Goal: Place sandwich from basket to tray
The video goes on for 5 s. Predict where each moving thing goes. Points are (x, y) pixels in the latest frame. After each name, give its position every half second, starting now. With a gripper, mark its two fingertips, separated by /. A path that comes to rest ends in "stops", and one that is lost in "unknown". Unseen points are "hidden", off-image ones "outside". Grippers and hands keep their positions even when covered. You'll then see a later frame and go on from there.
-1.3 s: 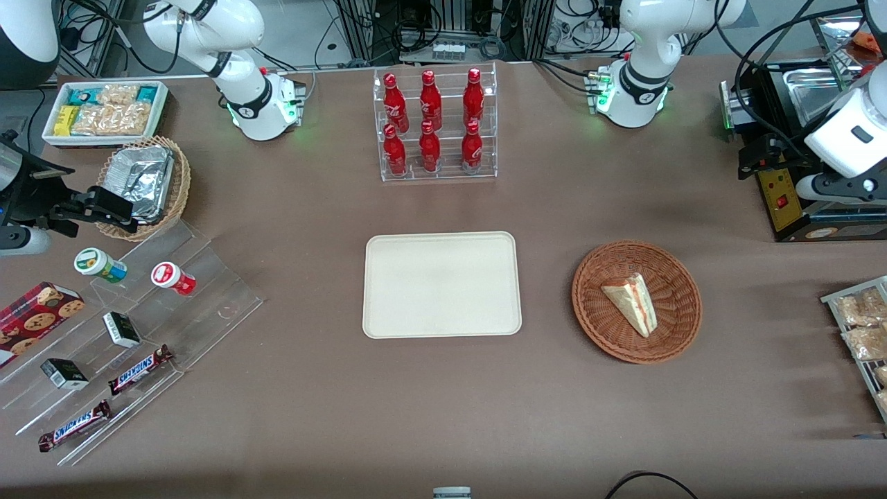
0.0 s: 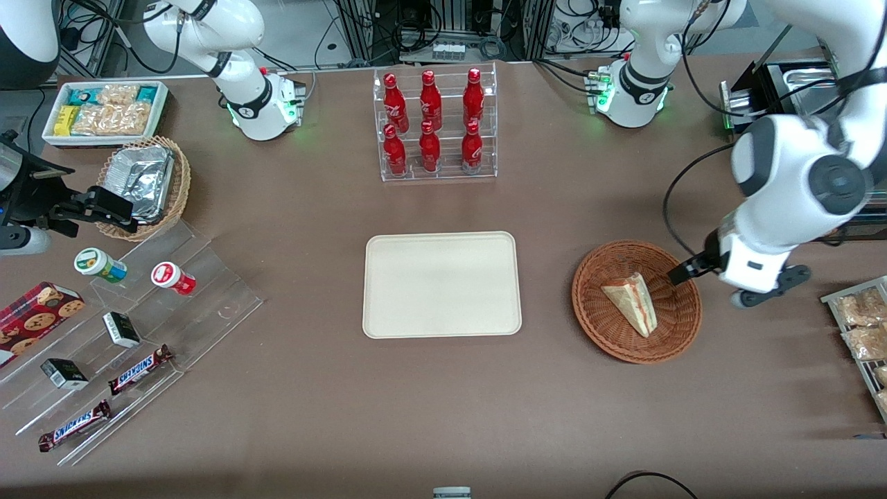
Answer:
triangular sandwich: (632, 302) (633, 304) (633, 306) (629, 309) (620, 281) (581, 260) (519, 266) (479, 277) (468, 282) (462, 286) (462, 286)
gripper: (673, 281)/(710, 262) (627, 296)/(657, 275) (622, 297)/(650, 277) (628, 305)/(641, 294) (640, 274)/(643, 272) (569, 240)/(573, 238) (514, 251)/(517, 250) (476, 264)/(479, 264) (461, 274)/(464, 274) (455, 277)/(468, 275) (443, 273)/(482, 267)

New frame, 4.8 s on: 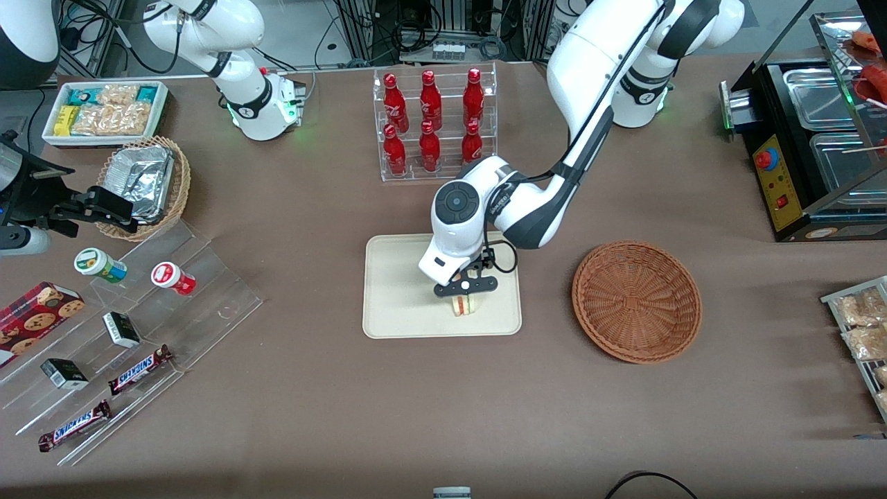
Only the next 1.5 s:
gripper: (447, 276)/(477, 272) (464, 256)/(507, 245) (557, 227)/(604, 207) (640, 222)/(694, 207)

